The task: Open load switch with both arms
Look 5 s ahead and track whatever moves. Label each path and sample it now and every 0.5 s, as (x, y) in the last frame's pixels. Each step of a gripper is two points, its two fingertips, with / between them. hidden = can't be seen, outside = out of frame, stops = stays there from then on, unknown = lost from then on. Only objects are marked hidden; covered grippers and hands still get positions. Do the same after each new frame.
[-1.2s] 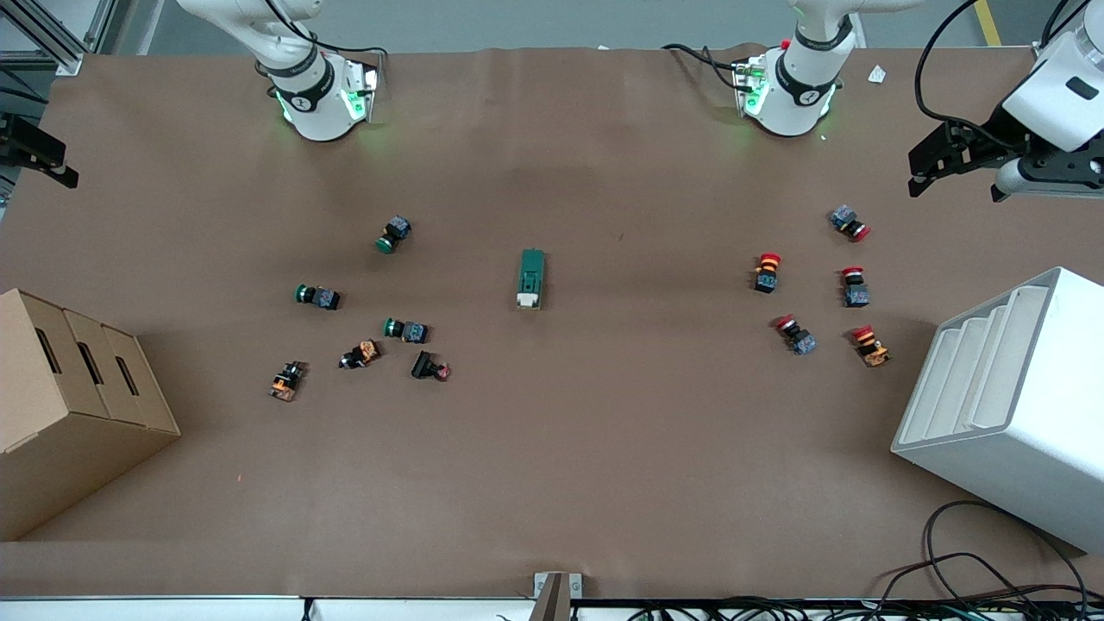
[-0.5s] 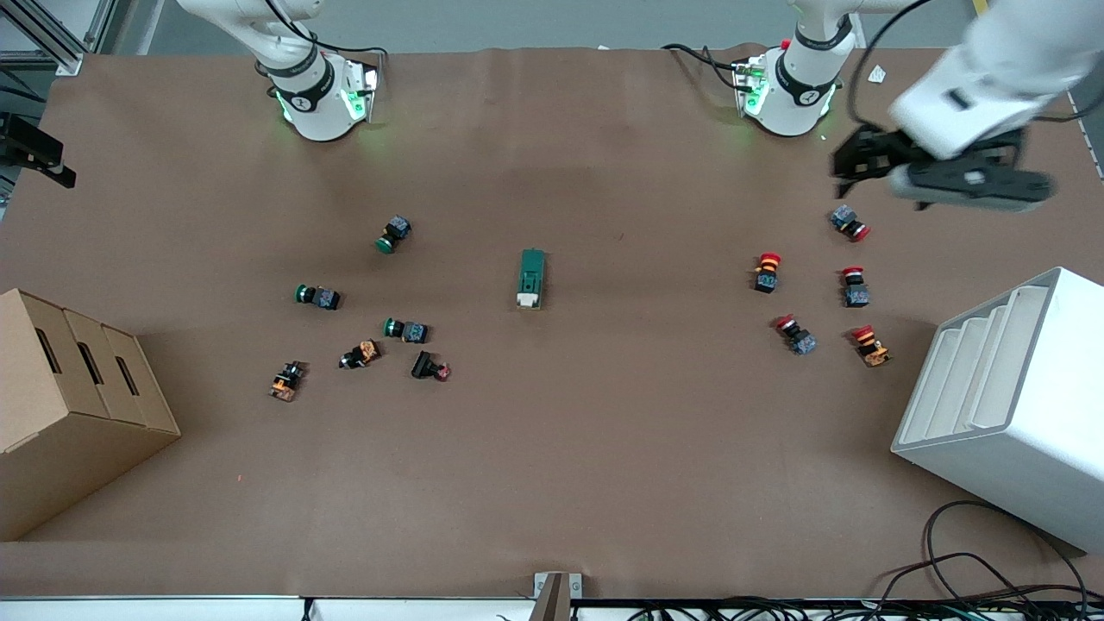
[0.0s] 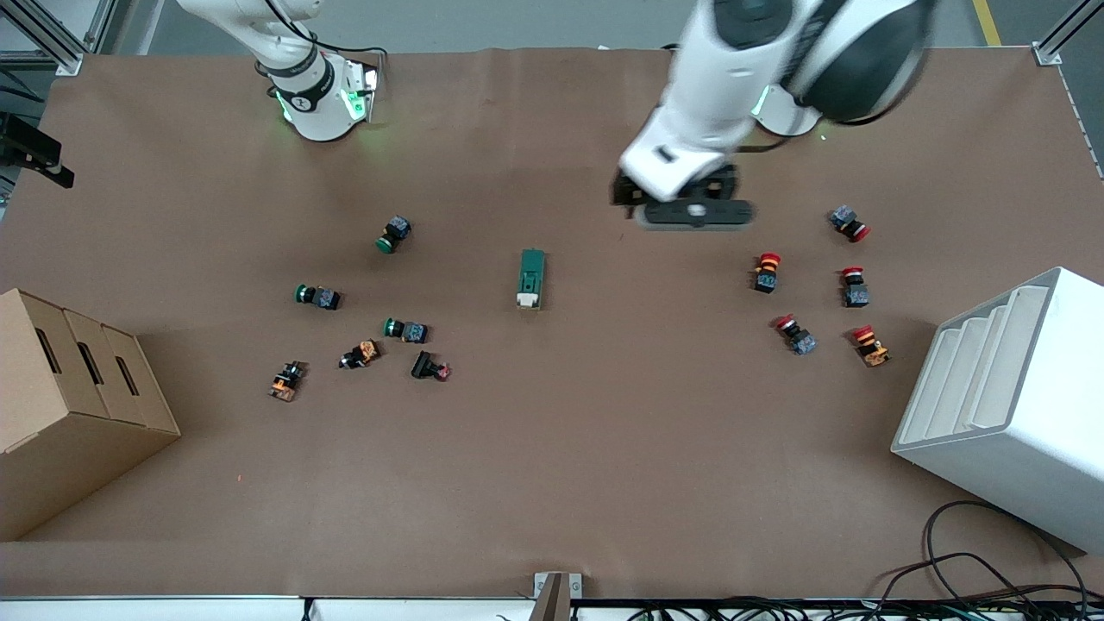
robot's left gripper: (634, 214)/(697, 214) (516, 218)/(568, 211) (496, 232)/(541, 226) (508, 245)/(550, 243) (514, 258)/(556, 258) stops
robot's right gripper: outside/(70, 182) outside/(69, 181) outside/(55, 191) (64, 289)/(126, 285) (226, 291)/(280, 304) (381, 264)/(419, 300) (471, 266)/(485, 311) (518, 264)/(527, 307) (520, 244)/(530, 287) (514, 225)/(529, 267) (514, 210)/(531, 250)

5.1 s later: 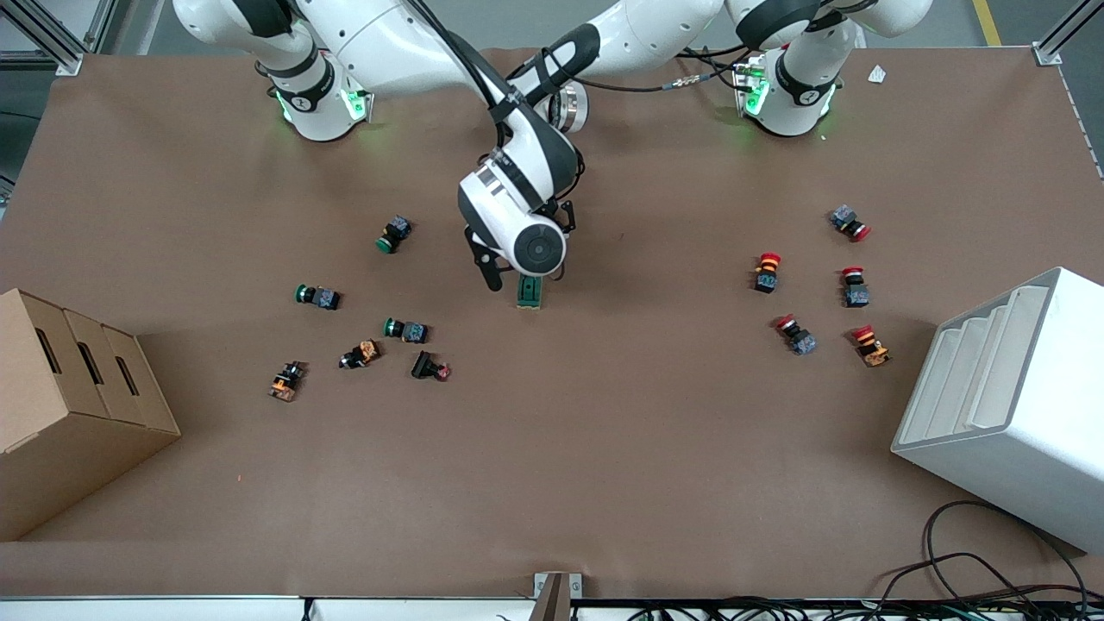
robot's left gripper: (519, 254)/(561, 253) (519, 254)/(561, 253) (510, 248)/(553, 243) (502, 233)/(552, 219) (597, 236)/(662, 220) (754, 264)/(832, 253) (858, 249)/(940, 252) (906, 213)/(986, 222) (908, 196)/(987, 205) stops
robot's right gripper: (511, 211)/(529, 251) (424, 260)/(461, 294) (230, 308)/(286, 317) (86, 307)/(148, 310) (66, 300)/(131, 303) (61, 275)/(128, 277) (60, 234)/(128, 236) (49, 197)/(118, 198) (39, 184)/(110, 185) stops

